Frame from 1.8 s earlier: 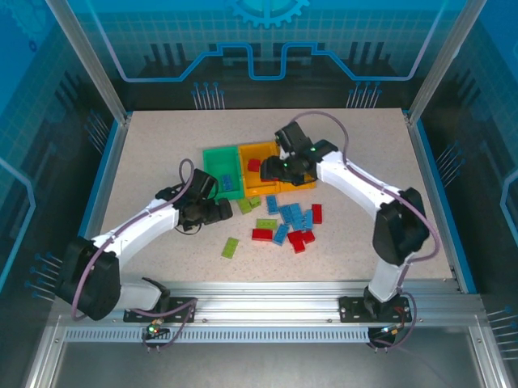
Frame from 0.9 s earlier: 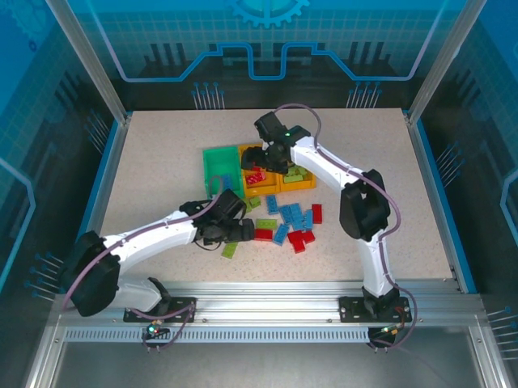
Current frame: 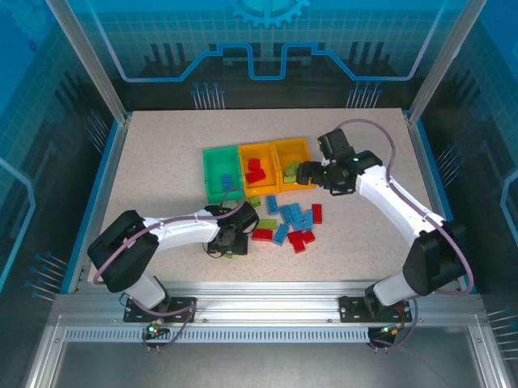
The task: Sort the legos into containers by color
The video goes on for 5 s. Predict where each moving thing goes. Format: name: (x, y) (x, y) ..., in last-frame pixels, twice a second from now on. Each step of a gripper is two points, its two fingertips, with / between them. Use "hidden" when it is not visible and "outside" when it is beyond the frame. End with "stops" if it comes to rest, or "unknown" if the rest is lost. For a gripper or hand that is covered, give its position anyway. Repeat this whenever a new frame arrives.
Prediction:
long green lego brick: (230, 247) (231, 247) hidden hidden hidden (296, 161) (296, 161) (296, 161) (296, 161) hidden (296, 161)
long blue lego brick: (308, 219) (308, 219) (308, 219) (308, 219) (308, 219) hidden (308, 219) (308, 218) (308, 213) hidden (223, 181)
robot's left gripper: (219, 248)/(239, 249) (226, 247)/(235, 247) (262, 180)/(272, 179) (287, 165)/(297, 164) (282, 166)/(304, 163) (252, 170)/(279, 165) (224, 188)/(251, 181) (215, 196)/(242, 188) (204, 200)/(230, 190) (186, 210)/(212, 196) (179, 228)/(206, 215)
robot's right gripper: (303, 177)/(329, 182) (325, 183)/(351, 190) (317, 215)/(343, 219) (315, 233)/(338, 238) (308, 231)/(328, 234) (300, 224)/(317, 225) (303, 222)/(315, 222) (306, 224)/(313, 224) (301, 211)/(306, 210) (246, 184)/(251, 184) (218, 173)/(224, 173)

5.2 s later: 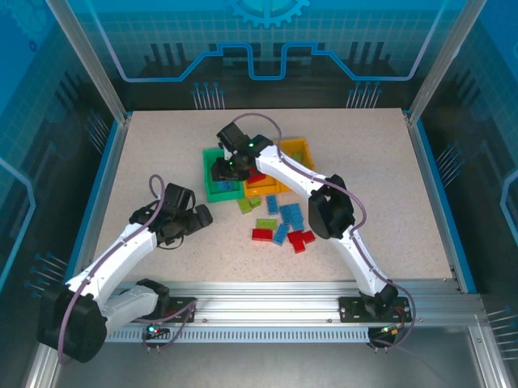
long red lego brick: hidden hidden (317, 213) hidden hidden hidden hidden (260, 180) stops
robot's left gripper: (178, 232)/(204, 218) (180, 236)/(206, 223) (183, 236)/(209, 224) (187, 239)/(214, 228) (187, 239)/(214, 228) (188, 239)/(214, 228) (189, 239)/(216, 229) (195, 243)/(223, 234) (199, 240)/(226, 232) stops
robot's right gripper: (215, 178)/(226, 178) (222, 191)/(245, 187) (305, 215)/(329, 214) (312, 220)/(333, 220) (317, 220)/(325, 220) (290, 197)/(299, 195) (257, 175)/(266, 175) (253, 181)/(272, 180) (293, 224)/(315, 220) (289, 239)/(311, 233) (290, 241)/(306, 235)

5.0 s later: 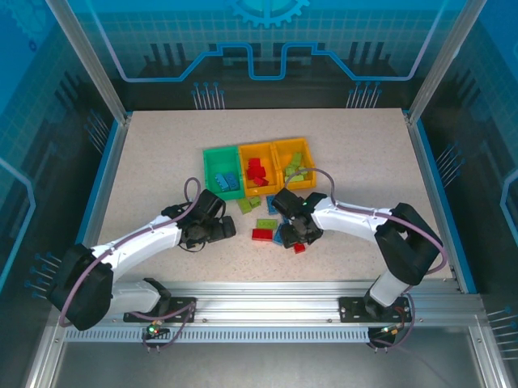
small red lego brick: hidden hidden (296, 236) (297, 233) hidden hidden hidden (260, 169) (261, 170) (261, 170) hidden
long blue lego brick: (281, 234) (280, 234) (279, 234) (279, 234) (279, 234) (279, 234) (279, 234) (279, 234) (279, 234) (279, 234) (261, 210)
long blue lego brick: (287, 214) hidden hidden (282, 204) (282, 203) (282, 203) (282, 203) (282, 203) (282, 203) hidden hidden
robot's right gripper: (290, 241)/(306, 235) (297, 237)/(307, 233) (295, 235)/(309, 229) (296, 233)/(307, 228) (297, 224)/(303, 222) (266, 183)/(273, 182) (253, 168)/(266, 168) (265, 192)/(286, 193) (275, 223)/(295, 226) (276, 230)/(293, 232) (281, 231)/(289, 232)

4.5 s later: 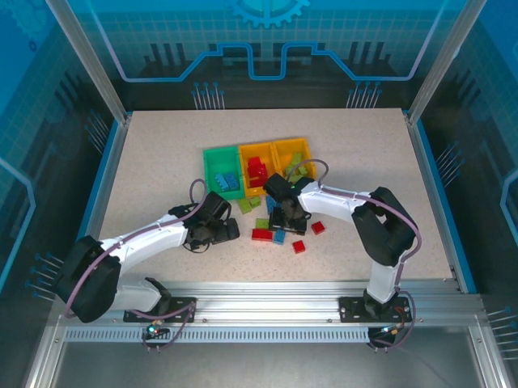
long blue lego brick: (279, 234) (261, 210) (243, 186) (224, 174) (217, 180) (219, 183) stops
long red lego brick: (262, 234) (262, 234) (262, 234) (262, 234) (262, 234) (262, 234) (262, 234) hidden hidden hidden (259, 171)
robot's left gripper: (204, 240)/(232, 233) (204, 240)/(231, 233) (200, 241)/(227, 233) (197, 241)/(225, 232) (202, 241)/(229, 234) (240, 233)/(269, 233) (251, 233)/(278, 234) (251, 237)/(268, 238) (255, 215)/(271, 216) (255, 165)/(270, 165) (251, 164)/(272, 162)
robot's right gripper: (276, 230)/(293, 232) (281, 231)/(289, 232) (258, 197)/(266, 199) (218, 164)/(226, 166) (211, 168)/(232, 171) (283, 160)/(308, 165) (326, 183)/(351, 192) (332, 184)/(357, 195) (329, 207)/(352, 216) (313, 227)/(338, 231) (313, 231)/(334, 231)

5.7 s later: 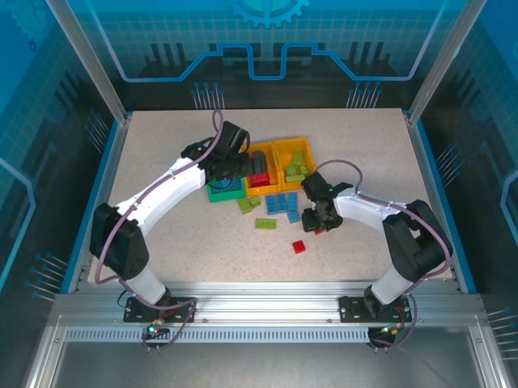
small red lego brick: (318, 228) (318, 229) hidden (264, 162) (262, 165) stops
robot's left gripper: (232, 171)/(260, 166) (214, 191)/(241, 183) (204, 215)/(231, 206) (218, 231)/(246, 225) (243, 239)/(271, 241) (281, 235)/(300, 254) (290, 237)/(301, 256) (293, 246)/(297, 255) (290, 239)/(300, 260) (295, 237)/(302, 257) (297, 244)/(301, 253)
robot's right gripper: (310, 226)/(324, 224) (314, 227)/(321, 225) (277, 169)/(284, 170) (260, 157)/(268, 159) (252, 157)/(273, 163) (311, 168)/(332, 179) (341, 185)/(362, 199) (344, 185)/(365, 200) (344, 188)/(365, 203) stops

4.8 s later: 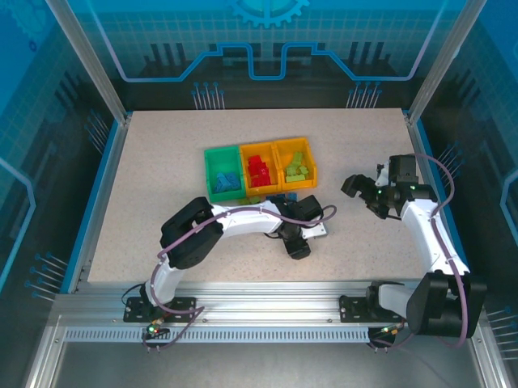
small blue lego brick: hidden (293, 217) (293, 217) (293, 217) (293, 217) (293, 217) hidden (227, 169) stops
robot's left gripper: (296, 241)/(301, 254) (292, 228)/(298, 236) (258, 152)/(268, 155) (253, 160)/(264, 159) (236, 164)/(262, 157) (210, 185)/(235, 174) (181, 204)/(204, 188) (178, 222)/(201, 205) (178, 230)/(201, 215) (210, 229)/(236, 222) (206, 230)/(233, 221)
robot's right gripper: (345, 189)/(366, 204) (345, 192)/(366, 207) (324, 210)/(346, 218) (300, 219)/(323, 219) (287, 218)/(307, 214) (288, 218)/(297, 215) (267, 196)/(274, 194) (224, 169)/(231, 169) (217, 169)/(234, 172) (241, 165)/(264, 167) (266, 220)/(294, 221)

